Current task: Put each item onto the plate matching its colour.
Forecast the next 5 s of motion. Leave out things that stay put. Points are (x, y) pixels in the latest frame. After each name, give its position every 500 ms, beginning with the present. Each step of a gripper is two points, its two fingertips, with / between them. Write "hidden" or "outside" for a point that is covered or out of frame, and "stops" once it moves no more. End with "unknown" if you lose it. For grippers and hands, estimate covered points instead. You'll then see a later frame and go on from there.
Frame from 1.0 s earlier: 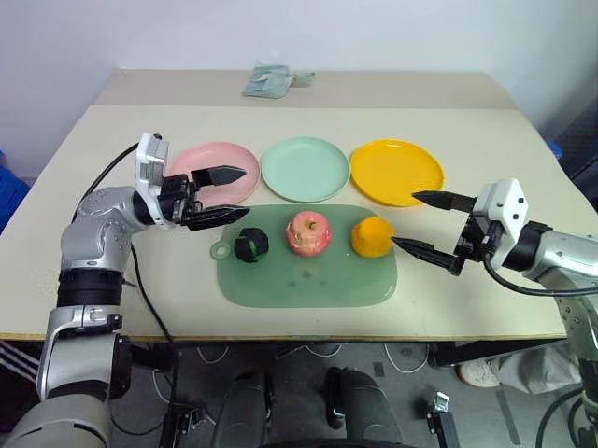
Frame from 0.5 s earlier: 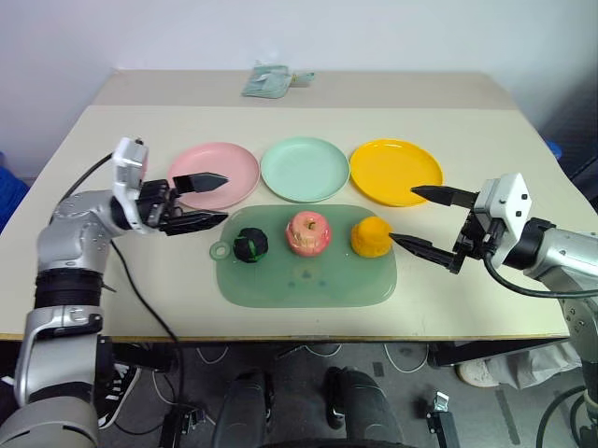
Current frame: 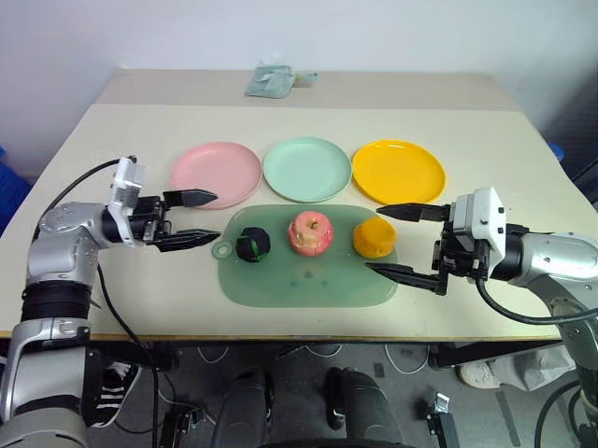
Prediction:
dark green toy watermelon: (251, 245) (251, 245) (251, 245) (252, 230) (266, 172) (295, 156) (305, 176) (309, 183) stops
pink-red apple: (309, 233) (309, 233) (309, 233) (309, 233) (309, 233) (309, 233) (309, 233) (309, 233) (309, 233) (310, 222) (212, 146)
left gripper: (219, 196)/(221, 233) (240, 209)/(244, 247) (258, 220)/(263, 259) (261, 216)/(266, 241) (271, 159)/(280, 180) (291, 143)/(309, 159) (293, 136)/(322, 153) (297, 164)/(307, 193) (320, 193)/(324, 229) (315, 199)/(320, 226) (197, 128)/(226, 135)
right gripper: (376, 210)/(364, 263) (376, 206)/(362, 259) (377, 203)/(361, 256) (380, 199)/(362, 253) (394, 158)/(365, 205) (409, 143)/(372, 180) (411, 142)/(373, 177) (402, 152)/(369, 192) (398, 157)/(368, 197) (403, 158)/(371, 198) (400, 145)/(366, 184)

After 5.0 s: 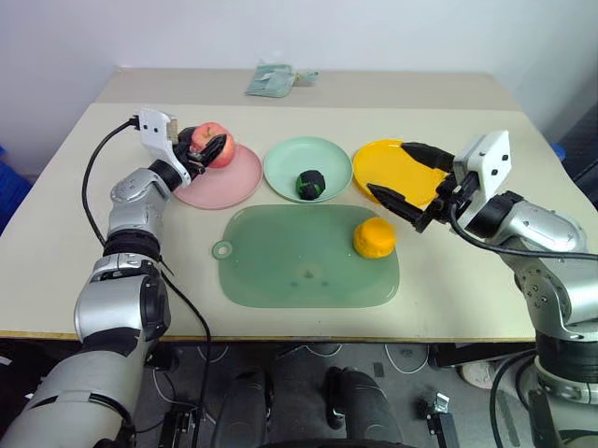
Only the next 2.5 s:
pink-red apple: (212, 146) (199, 160) (202, 174) (197, 175) (194, 175) (191, 175)
yellow-orange fruit: (373, 237) (373, 237) (373, 237) (369, 236) (393, 168) (386, 169)
left gripper: (197, 128)/(226, 135) (185, 145)/(213, 147) (209, 125)/(236, 141) (247, 171)/(249, 208) (247, 166)/(260, 198) (256, 173)/(270, 203)
right gripper: (400, 145)/(366, 184) (372, 144)/(342, 189) (377, 168)/(350, 208) (375, 215)/(352, 244) (404, 159)/(374, 177) (409, 141)/(374, 153)

